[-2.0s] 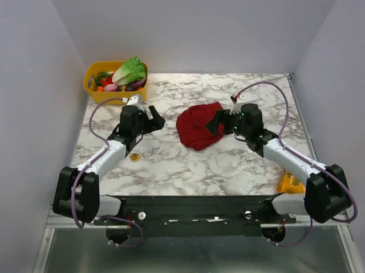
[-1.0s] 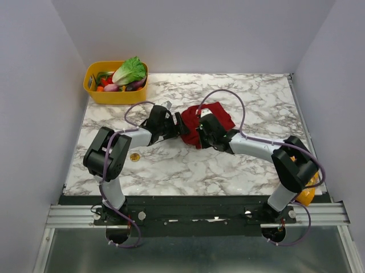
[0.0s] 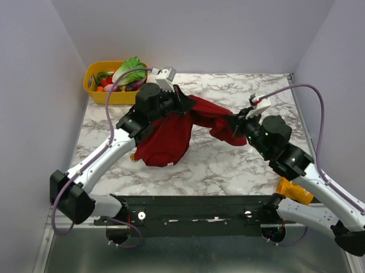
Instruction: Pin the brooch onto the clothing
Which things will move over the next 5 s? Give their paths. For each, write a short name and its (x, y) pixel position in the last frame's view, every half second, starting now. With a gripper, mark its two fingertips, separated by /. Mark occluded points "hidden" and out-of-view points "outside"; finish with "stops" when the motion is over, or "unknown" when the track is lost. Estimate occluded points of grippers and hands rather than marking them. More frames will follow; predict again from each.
red T-shirt: (180, 130) (205, 133) (205, 133) (205, 133) (205, 133) (205, 133) (205, 133) (195, 133) (199, 136) (199, 131) (192, 135)
robot's left gripper: (194, 100)/(194, 100) (176, 117)/(191, 117) (160, 131)/(171, 129) (172, 131)/(173, 130) (173, 128)/(173, 128) (166, 132)/(174, 130) (173, 134)/(173, 134) (181, 102)/(181, 102) (189, 98)/(189, 98) (189, 90)/(189, 90) (175, 102)/(175, 102)
robot's right gripper: (228, 114)/(228, 114) (228, 114)/(246, 114) (217, 126)/(234, 124) (214, 131)/(229, 129) (212, 134)/(227, 132) (210, 137)/(224, 134) (210, 138)/(224, 135) (198, 139)/(211, 133) (186, 154)/(197, 144) (179, 156)/(190, 147) (189, 175)/(199, 167)

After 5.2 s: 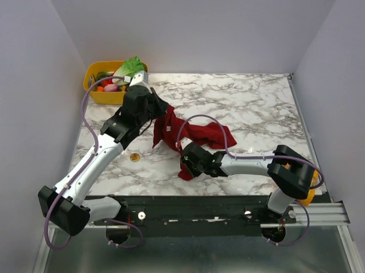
red T-shirt: (189, 136) (188, 140) (196, 137) (202, 136) (200, 136) (198, 136) (198, 136) (202, 126) (207, 116) (207, 127) (212, 111)
robot's left gripper: (167, 103)/(167, 103) (155, 104)/(155, 104) (161, 112)/(161, 112) (165, 116)/(165, 116) (168, 116)/(168, 116) (167, 115)/(167, 115) (168, 117)/(168, 117) (167, 114)/(167, 114) (160, 88)/(160, 88) (151, 68)/(151, 68) (164, 36)/(164, 36)
robot's right gripper: (189, 172)/(191, 169) (204, 160)/(204, 160) (248, 130)/(248, 130) (227, 131)/(242, 132) (210, 151)/(220, 154) (207, 143)/(215, 148) (212, 135)/(219, 139) (219, 131)/(219, 131) (252, 91)/(252, 91) (281, 95)/(281, 95) (263, 54)/(263, 54)

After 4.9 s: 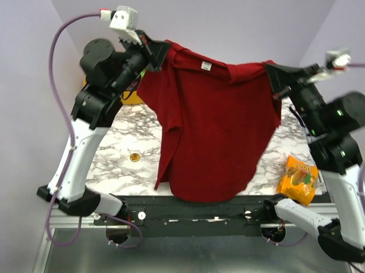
red T-shirt: (213, 121) (209, 71) (209, 96) (207, 119) (207, 134) (206, 140) stops
round gold brooch: (135, 157) (135, 157) (135, 157) (135, 157) (135, 157) (135, 157) hidden hidden (127, 156) hidden (126, 156)
robot's left gripper: (167, 41)/(167, 41) (154, 18)/(154, 18) (158, 85)/(158, 85) (172, 145)/(172, 145) (174, 165)/(174, 165) (161, 159)/(178, 160) (158, 148)/(158, 148) (155, 143)/(155, 143) (142, 149)/(142, 149) (133, 154)/(133, 154) (146, 145)/(146, 145)
robot's right gripper: (268, 62)/(268, 62) (266, 28)/(266, 28) (248, 100)/(248, 100) (246, 149)/(246, 149) (244, 163)/(245, 164) (237, 155)/(251, 160) (244, 149)/(247, 150) (254, 154)/(254, 154) (253, 158)/(253, 158) (256, 159)/(256, 159) (259, 161)/(259, 161)

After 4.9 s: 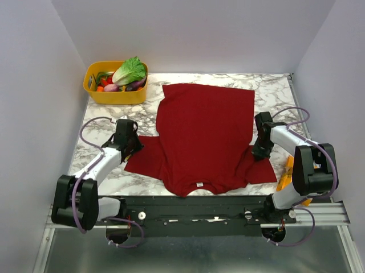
robot's left gripper: (141, 146)/(141, 146) (150, 146)/(150, 146) (144, 150)/(144, 150) (145, 143)/(145, 143) (172, 155)/(172, 155) (172, 160)/(172, 160) (143, 135)/(151, 131) (113, 151)/(120, 140) (107, 154)/(114, 143) (110, 157)/(116, 147) (110, 157)/(116, 148)
robot's right gripper: (258, 160)/(258, 160) (263, 161)/(263, 161) (266, 155)/(266, 155) (244, 150)/(244, 150) (224, 170)/(224, 170) (230, 176)/(230, 176) (215, 151)/(218, 150) (192, 145)/(207, 139) (174, 143)/(185, 136) (149, 146)/(153, 143) (138, 144)/(141, 142)

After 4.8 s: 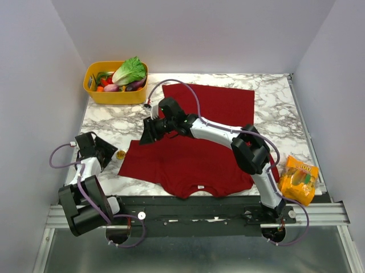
robot's left gripper: (110, 157)/(116, 148) (111, 156)/(117, 148) (116, 151)/(121, 145) (116, 154)/(120, 149) (114, 159)/(120, 153) (113, 159)/(120, 151) (115, 153)/(124, 145) (112, 155)/(122, 147) (118, 159)/(129, 153) (118, 159)/(128, 153) (120, 156)/(127, 152)
robot's right gripper: (140, 144)/(143, 142) (139, 147)/(140, 146) (139, 150)/(141, 149) (138, 158)/(139, 157) (132, 157)/(132, 157) (130, 158)/(130, 158) (129, 158)/(129, 158) (132, 160)/(132, 160) (135, 159)/(135, 159) stops

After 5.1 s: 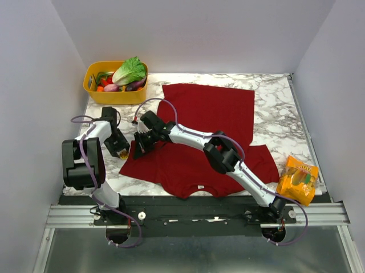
round gold brooch: (123, 155) (122, 152) (122, 151) (122, 151) (122, 151) (123, 149) (123, 149) (123, 149) (124, 149) (125, 148) (128, 133)
robot's left gripper: (120, 156)/(126, 152) (114, 154)/(122, 149) (116, 153)/(126, 147) (117, 152)/(127, 147) (118, 152)/(125, 149) (119, 148)/(124, 146) (118, 145)/(125, 142) (117, 149)/(128, 145) (119, 151)/(130, 148) (121, 150)/(129, 148) (119, 136)/(127, 134)
robot's right gripper: (135, 158)/(135, 158) (135, 158)/(135, 158) (136, 158)/(136, 158) (136, 158)/(136, 158) (137, 158)/(137, 158) (136, 159)/(139, 159) (139, 161)/(145, 158) (150, 143)/(157, 139) (153, 142)/(160, 138) (154, 140)/(161, 137) (156, 139)/(163, 136)

